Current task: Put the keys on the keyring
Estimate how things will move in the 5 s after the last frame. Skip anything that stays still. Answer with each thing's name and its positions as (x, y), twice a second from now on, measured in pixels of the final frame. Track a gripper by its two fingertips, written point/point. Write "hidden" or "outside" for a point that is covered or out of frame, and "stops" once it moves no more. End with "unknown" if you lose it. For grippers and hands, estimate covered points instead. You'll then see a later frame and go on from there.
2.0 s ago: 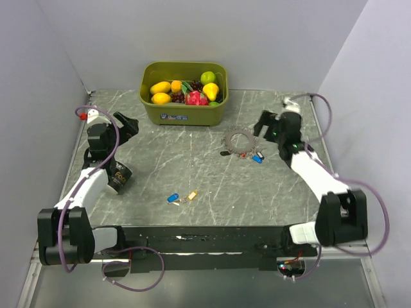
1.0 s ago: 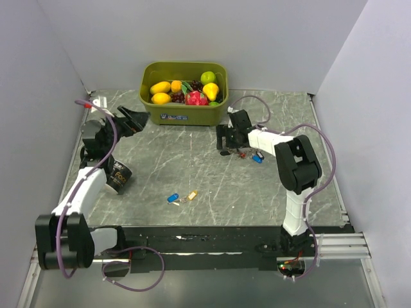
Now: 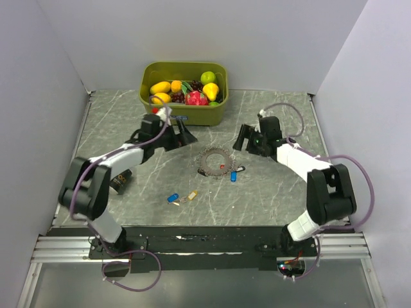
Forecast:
large metal keyring with tagged keys: (216, 162) (216, 162) (214, 163) (214, 165) (214, 165) (215, 166) (214, 168) (212, 172) stops
robot's left gripper: (182, 145)/(196, 140) (195, 159)/(209, 155) (201, 161)/(206, 160) (197, 163)/(207, 162) (187, 153)/(203, 151) (194, 165)/(206, 163) (197, 163)/(200, 163) (191, 157)/(203, 156) (181, 162)/(197, 160) (186, 167)/(200, 165) (188, 167)/(201, 166)
robot's right gripper: (233, 147)/(250, 152) (222, 160)/(237, 165) (214, 164)/(228, 169) (219, 166)/(235, 170) (220, 158)/(237, 160) (221, 160)/(235, 162) (224, 170)/(228, 171) (220, 173)/(230, 175) (221, 166)/(236, 167) (220, 165)/(236, 165) (223, 170)/(237, 170)

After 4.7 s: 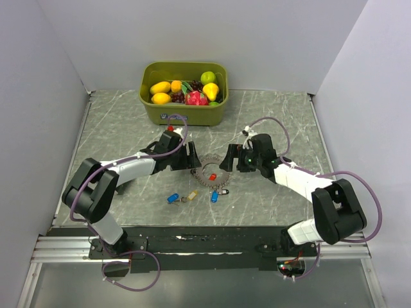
robot's right gripper: (221, 166)/(236, 166) (224, 174)/(234, 175) (223, 179)/(227, 179) (222, 175)/(228, 176) (229, 171)/(235, 171) (224, 174)/(228, 174) (230, 172)/(230, 172) (229, 166)/(240, 167) (230, 177)/(237, 178) (229, 179)/(231, 180) (233, 171)/(235, 171)

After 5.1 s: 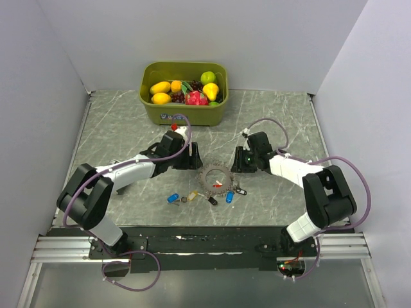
robot's left gripper: (188, 164)/(202, 165) (188, 169)/(202, 169) (196, 174)/(203, 175) (195, 176)/(204, 177) (192, 170)/(203, 172) (192, 170)/(203, 171) (193, 170)/(204, 171) (180, 175)/(188, 172) (185, 174)/(194, 173) (188, 174)/(198, 174) (191, 175)/(200, 174)
robot's right gripper: (232, 170)/(238, 170) (230, 173)/(240, 173) (224, 176)/(233, 177) (221, 169)/(231, 171) (225, 166)/(235, 167) (228, 171)/(235, 172) (216, 170)/(223, 169) (207, 179)/(214, 177) (210, 186)/(217, 184) (218, 187)/(224, 187) (229, 190)/(235, 191)

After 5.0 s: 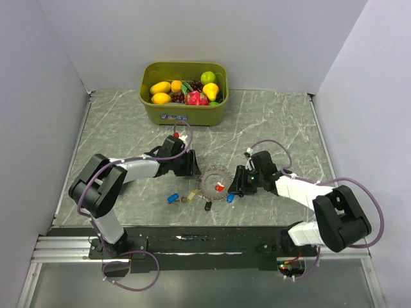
large metal keyring with tagged keys: (215, 184) (213, 182) (214, 179) (213, 179) (213, 179) (212, 179) (210, 177) stops
robot's left gripper: (192, 174)/(200, 174) (196, 176)/(201, 176) (197, 179)/(201, 179) (190, 169)/(201, 169) (192, 167)/(202, 167) (194, 168)/(204, 168) (195, 168)/(204, 168) (196, 169)/(205, 169) (200, 175)/(208, 176) (199, 179)/(207, 181) (196, 187)/(204, 188)
robot's right gripper: (228, 191)/(235, 192) (224, 186)/(230, 188) (224, 175)/(230, 177) (225, 173)/(232, 174) (225, 175)/(233, 176) (223, 191)/(229, 192) (221, 187)/(224, 188) (219, 183)/(223, 184) (221, 184)/(225, 184) (217, 183)/(221, 182) (211, 183)/(216, 182)

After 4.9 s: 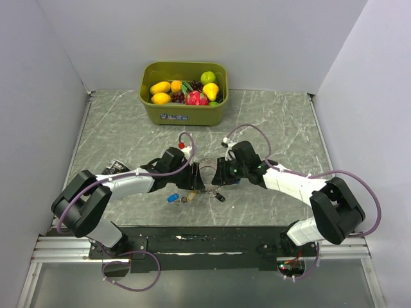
large metal keyring with tagged keys: (209, 176) (209, 176) (209, 176) (209, 176) (209, 175) (208, 172) (201, 169) (208, 174) (210, 180) (214, 177) (210, 177)
robot's left gripper: (196, 186)/(204, 187) (197, 188)/(204, 188) (197, 189)/(203, 189) (199, 190)/(201, 190) (200, 187)/(200, 187) (203, 166)/(203, 166) (204, 155)/(204, 155) (209, 161)/(209, 161) (212, 167)/(212, 167) stops
robot's right gripper: (212, 183)/(217, 182) (211, 182)/(217, 181) (211, 182)/(217, 181) (212, 182)/(218, 181) (212, 179)/(219, 178) (215, 165)/(232, 160) (224, 156)/(236, 147) (222, 165)/(225, 152) (220, 167)/(220, 157) (214, 171)/(214, 164) (213, 168)/(213, 168)

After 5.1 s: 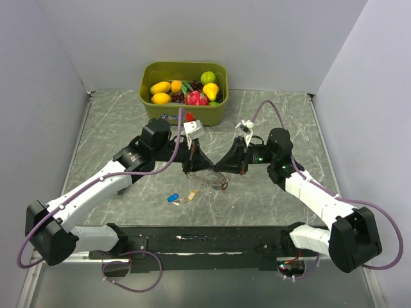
large metal keyring with tagged keys: (207, 178) (210, 172) (212, 166) (211, 162) (211, 161) (211, 158) (212, 160) (214, 170) stops
robot's left gripper: (214, 166)/(214, 166) (202, 142)/(209, 157) (210, 156)/(213, 169) (217, 157)/(217, 169) (219, 157)/(219, 164) (220, 155)/(220, 157) (215, 148)/(217, 158) (220, 150)/(221, 160) (217, 154)/(219, 161) (215, 147)/(217, 156) (213, 154)/(216, 161)
robot's right gripper: (213, 168)/(213, 168) (215, 164)/(215, 164) (221, 158)/(221, 158) (222, 157)/(222, 157) (222, 156)/(222, 156) (221, 153)/(221, 153) (221, 155)/(221, 155) (219, 162)/(219, 162) stops

